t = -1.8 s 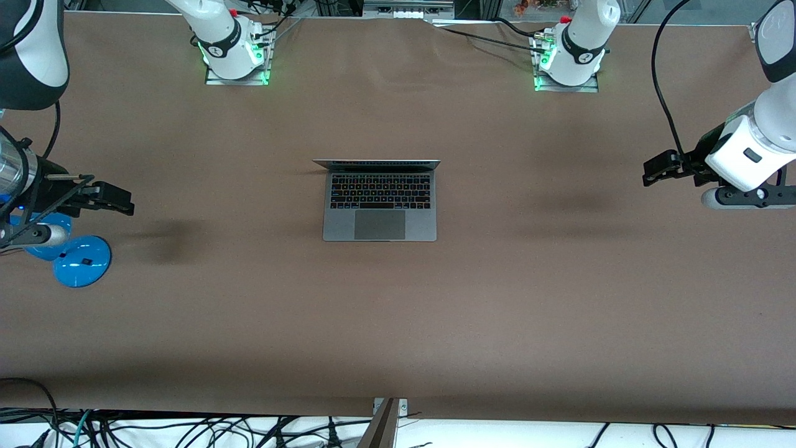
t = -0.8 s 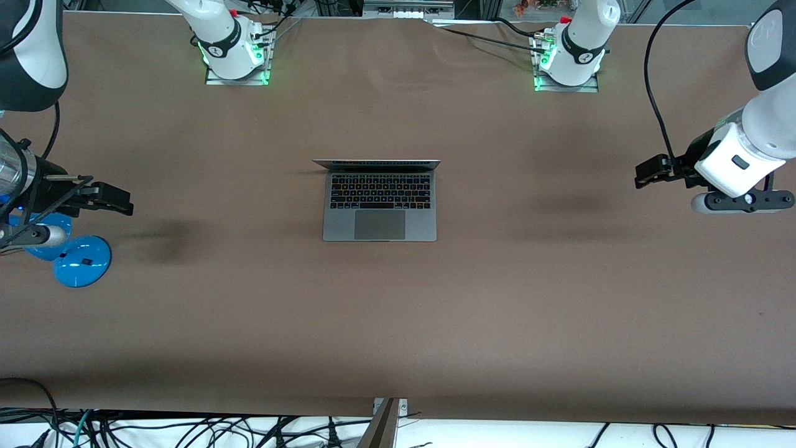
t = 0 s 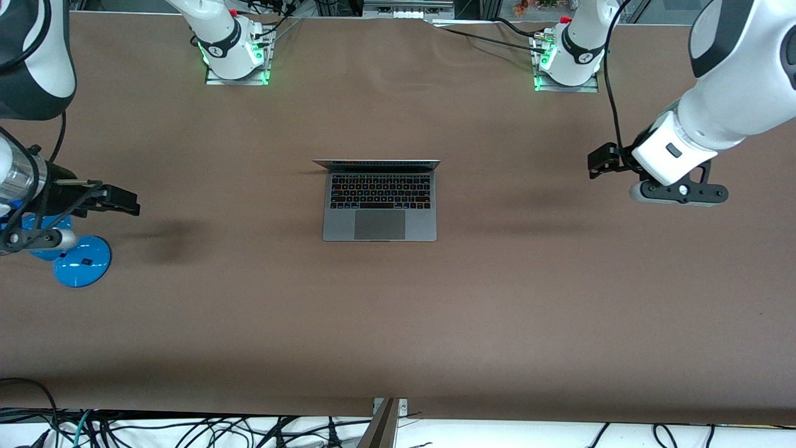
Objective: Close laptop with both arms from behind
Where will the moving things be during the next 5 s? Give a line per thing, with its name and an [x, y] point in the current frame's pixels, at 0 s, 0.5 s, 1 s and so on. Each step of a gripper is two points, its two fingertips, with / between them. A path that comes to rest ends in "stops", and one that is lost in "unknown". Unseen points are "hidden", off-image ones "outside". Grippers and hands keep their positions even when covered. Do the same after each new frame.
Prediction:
robot's left gripper: [592, 174]/[638, 177] [537, 156]/[582, 159] [502, 140]/[546, 140] [474, 130]/[515, 129] [458, 135]/[497, 134] [446, 138]/[466, 135] [441, 143]/[442, 143] [427, 148]/[427, 148] [424, 167]/[424, 167] stops
robot's right gripper: [90, 212]/[137, 211] [134, 199]/[179, 193] [193, 183]/[231, 172] [259, 169]/[294, 164] [301, 155]/[320, 156] [334, 147]/[340, 147] [341, 146]/[347, 146] [345, 151]/[351, 152] [346, 153]/[351, 153] [344, 169]/[349, 170] [344, 175]/[349, 175]

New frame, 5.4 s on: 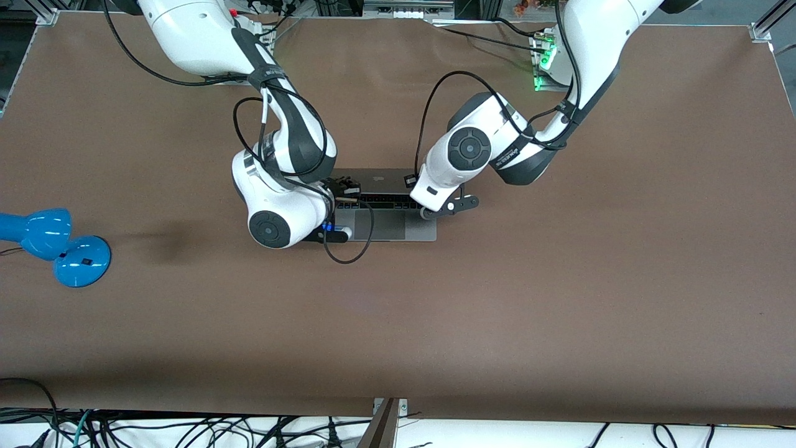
robot's left gripper: [424, 182]/[424, 182] [425, 192]/[425, 192] [426, 198]/[426, 198] [426, 205]/[427, 205] [425, 211]/[426, 211] [427, 216]/[428, 216] [428, 218]/[429, 218] [427, 219]/[428, 219] [423, 229]/[439, 223] [444, 219]/[479, 210] [481, 197]/[520, 192]
robot's right gripper: [344, 180]/[348, 180] [345, 190]/[349, 190] [342, 198]/[346, 198] [343, 207]/[347, 206] [343, 214]/[347, 214] [340, 221]/[344, 220] [338, 227]/[342, 226] [338, 228]/[342, 227] [339, 230]/[342, 229] [335, 235]/[348, 231] [310, 241]/[341, 232]

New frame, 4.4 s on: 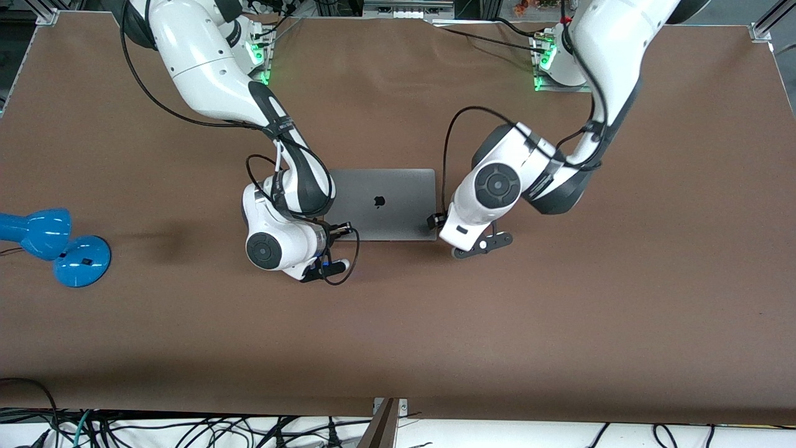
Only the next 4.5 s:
robot's left gripper: [439, 223]/[473, 214] [472, 200]/[511, 194] [518, 186]/[560, 183] [572, 174]/[616, 172] [608, 164]/[654, 163] [629, 154]/[680, 156] [654, 132]/[709, 135] [671, 124]/[728, 126] [665, 128]/[721, 131] [665, 142]/[721, 145]
robot's right gripper: [337, 232]/[345, 229] [319, 242]/[348, 233] [244, 244]/[280, 237] [134, 235]/[179, 233] [72, 222]/[121, 221] [70, 215]/[119, 213] [64, 204]/[114, 201] [67, 194]/[117, 190] [66, 185]/[116, 181] [67, 184]/[117, 180]

